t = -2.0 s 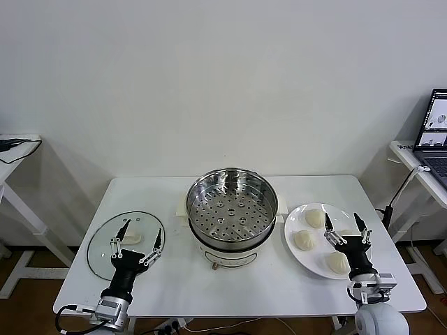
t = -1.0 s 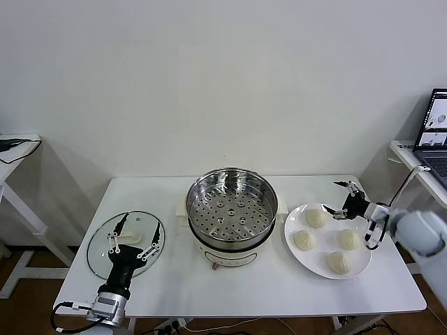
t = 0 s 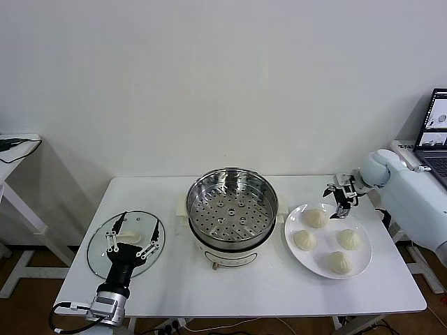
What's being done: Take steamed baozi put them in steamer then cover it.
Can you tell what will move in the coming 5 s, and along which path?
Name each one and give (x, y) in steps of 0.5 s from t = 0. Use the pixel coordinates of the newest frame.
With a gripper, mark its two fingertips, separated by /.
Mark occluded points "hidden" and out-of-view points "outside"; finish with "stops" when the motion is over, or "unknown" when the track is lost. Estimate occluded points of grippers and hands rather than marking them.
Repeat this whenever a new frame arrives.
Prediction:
white baozi: (316, 218) (316, 218) (316, 218) (315, 218) (316, 214) (308, 186) (275, 173) (258, 181) (241, 189) (230, 193) (230, 193)
robot's right gripper: (324, 199)/(331, 221) (322, 207)/(328, 228) (319, 209)/(325, 230) (318, 212)/(323, 229) (321, 203)/(327, 219) (298, 167)/(313, 181) (253, 171)/(274, 177) (232, 186)/(251, 188) (228, 191)/(248, 193) (229, 181)/(254, 186) (276, 171)/(297, 190)

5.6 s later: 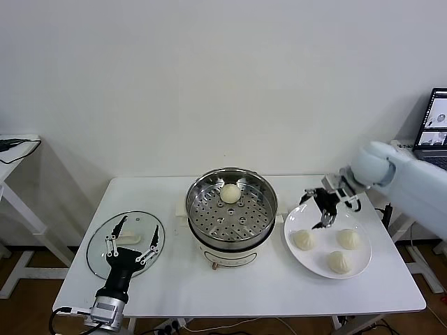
white baozi: (305, 239) (305, 239) (305, 239) (304, 239) (304, 238) (305, 228) (296, 209) (263, 201) (231, 201) (215, 206) (207, 211)
robot's left gripper: (124, 218)/(157, 227) (124, 218)/(157, 227) (125, 220)/(157, 229) (125, 220)/(157, 229) (125, 220)/(157, 229) (125, 218)/(157, 227) (121, 215)/(155, 225) (116, 213)/(150, 222) (113, 213)/(147, 221) stops
robot's right gripper: (306, 209)/(317, 234) (310, 221)/(317, 245) (309, 227)/(316, 251) (308, 228)/(314, 252) (307, 230)/(311, 248) (313, 220)/(317, 239) (297, 196)/(303, 217) (262, 192)/(267, 212) (230, 193)/(233, 212) (214, 199)/(216, 217) (222, 186)/(225, 210)

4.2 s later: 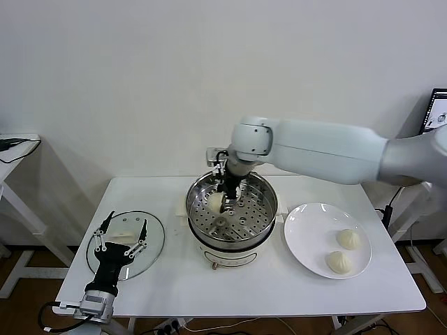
white baozi: (219, 202) (212, 208) (207, 211) stops
white baozi: (339, 262) (339, 262) (339, 262) (339, 262) (339, 262) (339, 262) (339, 262) (339, 262) (340, 260) (338, 231) (316, 215)
robot's left gripper: (112, 213)/(145, 221) (109, 213)/(143, 221) (114, 212)/(148, 221) (117, 214)/(150, 222) stops
robot's right gripper: (221, 195)/(224, 214) (212, 197)/(214, 220) (243, 174)/(248, 198) (309, 190)/(319, 215) (333, 226)/(345, 251) (337, 244)/(350, 269) (338, 248)/(350, 273) (340, 251)/(352, 275) (341, 253)/(350, 271) (343, 222)/(353, 241) (311, 170)/(329, 188)

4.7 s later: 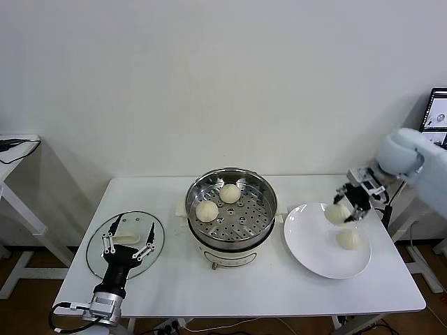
white baozi: (337, 214) (303, 216) (269, 219) (235, 221) (230, 230) stops
robot's left gripper: (121, 215)/(153, 224) (118, 215)/(151, 224) (114, 216)/(147, 225) (112, 217)/(145, 225) (111, 218)/(143, 226) (112, 219)/(144, 227) (116, 218)/(148, 227) (116, 218)/(149, 227) stops
robot's right gripper: (335, 198)/(346, 217) (291, 165)/(311, 181) (245, 188)/(269, 194) (227, 219)/(251, 221) (222, 228)/(246, 230) (222, 216)/(250, 221) (277, 187)/(301, 206) (332, 205)/(348, 228) (351, 220)/(362, 244) (352, 226)/(360, 250) (351, 228)/(359, 252)

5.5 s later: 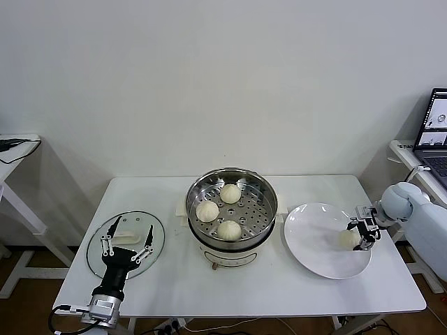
white baozi: (349, 239) (349, 238) (322, 221) (295, 205) (270, 194) (256, 206) (254, 211) stops
robot's left gripper: (119, 218)/(152, 227) (119, 217)/(152, 226) (123, 218)/(156, 228) (124, 217)/(156, 227) (121, 215)/(153, 225) (116, 216)/(148, 225) (113, 216)/(145, 225) (115, 217)/(147, 226) (109, 214)/(142, 222) (103, 211)/(137, 217) (103, 212)/(137, 218)
robot's right gripper: (352, 231)/(358, 252) (353, 230)/(358, 250) (347, 207)/(353, 228) (306, 181)/(312, 204) (272, 184)/(279, 206) (259, 196)/(266, 216) (257, 200)/(264, 219) (258, 188)/(264, 212) (272, 161)/(271, 186) (303, 123)/(282, 142) (326, 169)/(299, 176)

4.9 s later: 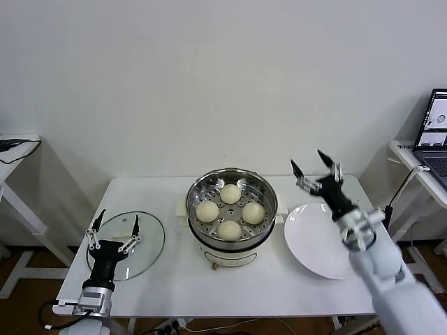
glass lid with white handle: (126, 246) (126, 246) (126, 246) (126, 246) (126, 245) (125, 244) (126, 243) (111, 230) (114, 213) (164, 205) (207, 201)
robot's left gripper: (103, 211)/(137, 217) (97, 216)/(130, 224) (108, 235)/(123, 250) (112, 229)/(121, 244) (118, 220)/(125, 235) (121, 215)/(125, 227) (124, 222)/(125, 225) (109, 209)/(110, 211) (106, 187)/(108, 190) (160, 178)/(161, 181) (207, 173)/(208, 175)
robot's right gripper: (324, 156)/(297, 165) (342, 203)/(313, 204) (347, 216)/(318, 214) (347, 221)/(318, 218) (349, 222)/(319, 220) (348, 224)/(319, 222) (347, 225)/(318, 223) (347, 223)/(317, 221) (346, 222)/(317, 220) (349, 225)/(319, 222) (348, 228)/(319, 225)

